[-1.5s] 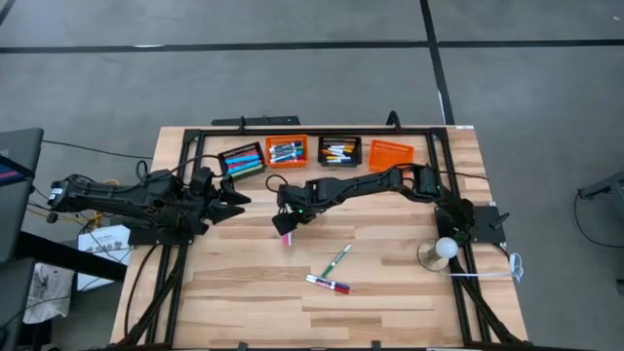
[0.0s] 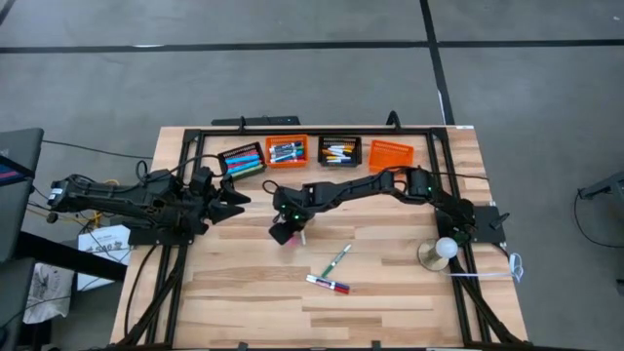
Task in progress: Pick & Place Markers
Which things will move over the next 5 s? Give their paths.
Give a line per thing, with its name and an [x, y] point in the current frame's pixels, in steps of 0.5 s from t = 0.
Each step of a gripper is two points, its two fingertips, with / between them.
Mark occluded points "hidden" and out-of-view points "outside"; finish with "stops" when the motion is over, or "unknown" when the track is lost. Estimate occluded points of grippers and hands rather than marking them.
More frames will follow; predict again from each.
white marker with pink cap: [301, 231] [302, 231] [302, 230] [302, 230] [303, 231] [305, 228] [307, 223] hidden hidden hidden [331, 142]
robot's right gripper: [279, 239]/[284, 235] [286, 238]/[290, 233] [301, 226]/[305, 220] [299, 232]/[306, 223] [301, 235]/[309, 225] [303, 232]/[310, 223] [309, 221]/[310, 220] [313, 206]/[314, 205] [326, 175]/[327, 174] [336, 145]/[336, 144] [333, 145]/[332, 144]

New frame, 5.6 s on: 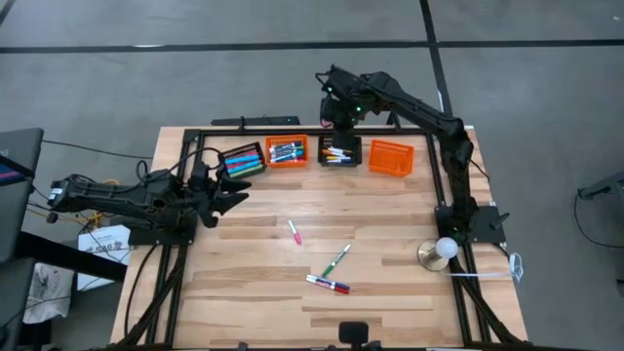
white marker with pink cap: [333, 130] hidden [336, 151] [336, 153] hidden hidden hidden hidden [339, 154] stops
robot's left gripper: [251, 185]/[249, 195] [264, 189]/[264, 200] [265, 189]/[265, 200] [265, 188]/[265, 199] [265, 188]/[265, 199] [265, 188]/[265, 199] [265, 191]/[264, 202] [259, 206]/[256, 218] [247, 201]/[242, 213] stops
robot's right gripper: [335, 128]/[335, 126] [341, 143]/[342, 141] [340, 153]/[340, 151] [342, 157]/[342, 155] [341, 159]/[341, 155] [336, 148]/[337, 137] [321, 191]/[322, 180] [295, 227]/[297, 216] [283, 233]/[290, 222] [290, 234]/[298, 225] [291, 234]/[297, 225]

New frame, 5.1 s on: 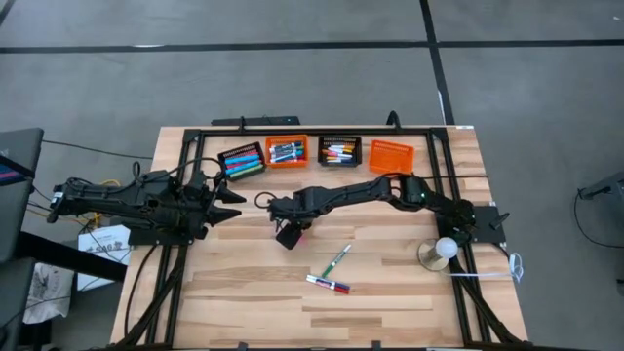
white marker with pink cap: [296, 230] [306, 221] [316, 210] [326, 180] [339, 144] [343, 126] [337, 122] hidden hidden hidden [337, 151]
robot's left gripper: [246, 201]/[241, 213] [246, 201]/[242, 213] [246, 201]/[242, 213] [246, 201]/[242, 213] [246, 200]/[242, 212] [246, 200]/[242, 212] [246, 182]/[246, 193] stops
robot's right gripper: [293, 232]/[299, 223] [301, 226]/[303, 222] [311, 212]/[312, 211] [321, 188]/[321, 186] [334, 140]/[335, 138] [342, 128]/[342, 126] [332, 124]/[332, 122] [330, 141]/[330, 139] [332, 146]/[332, 145] stops

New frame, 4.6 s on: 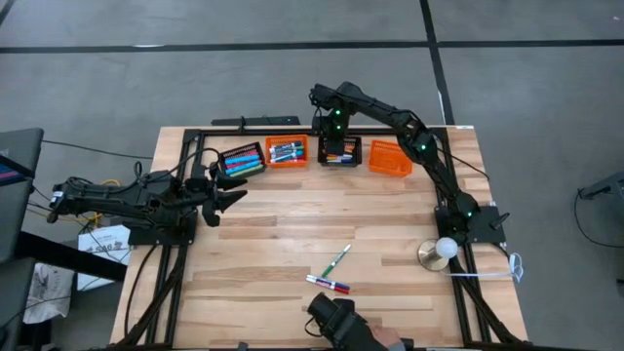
robot's left gripper: [248, 181]/[247, 192] [248, 181]/[247, 192] [248, 181]/[247, 192] [248, 183]/[247, 194] [248, 191]/[246, 202] [248, 195]/[245, 207] [248, 194]/[245, 206] [248, 190]/[246, 201] [248, 190]/[246, 201] [252, 191]/[251, 203] [254, 192]/[252, 204]
robot's right gripper: [332, 150]/[332, 148] [333, 150]/[333, 147] [346, 150]/[346, 147] [341, 220]/[340, 215] [333, 260]/[331, 256] [352, 259]/[351, 255] [353, 250]/[351, 247] [340, 258]/[337, 256] [341, 266]/[336, 261] [336, 264]/[330, 257] [339, 268]/[333, 263]

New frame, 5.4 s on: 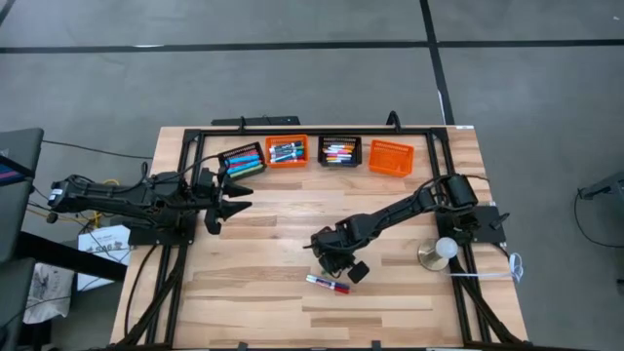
green and white marker: [339, 259] hidden hidden hidden [391, 149] [398, 144] [397, 150] [392, 157] [390, 159] stops
robot's right gripper: [336, 263]/[333, 261] [337, 254]/[335, 252] [344, 222]/[343, 220] [366, 170]/[366, 167] [386, 144]/[387, 141] [390, 139]/[391, 137] [390, 152]/[391, 150] [385, 161]/[386, 159] [383, 162]/[384, 160] stops

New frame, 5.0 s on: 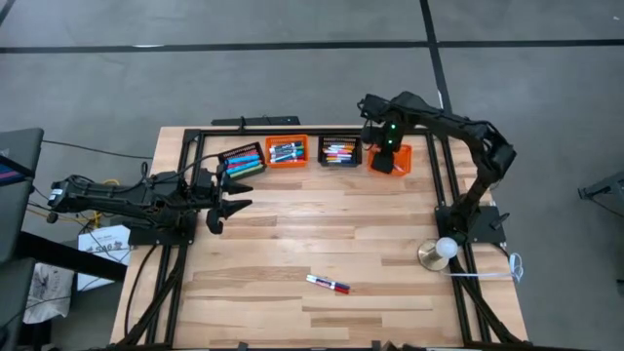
white marker with blue cap: [329, 282] [329, 282] [329, 282] [329, 282] [329, 282] [329, 282] hidden hidden hidden hidden [333, 242]
white marker with red cap: [328, 286] [328, 286] [328, 286] [328, 286] [328, 286] [328, 286] hidden hidden [331, 277] [332, 266] [334, 256]
robot's right gripper: [380, 166]/[382, 159] [366, 215]/[365, 210] [351, 272]/[349, 264] [340, 294]/[339, 287] [336, 284]/[335, 277] [339, 293]/[338, 286] [326, 308]/[325, 301] [324, 298]/[323, 292] [327, 287]/[326, 281] [327, 269]/[326, 262] [329, 250]/[328, 245]

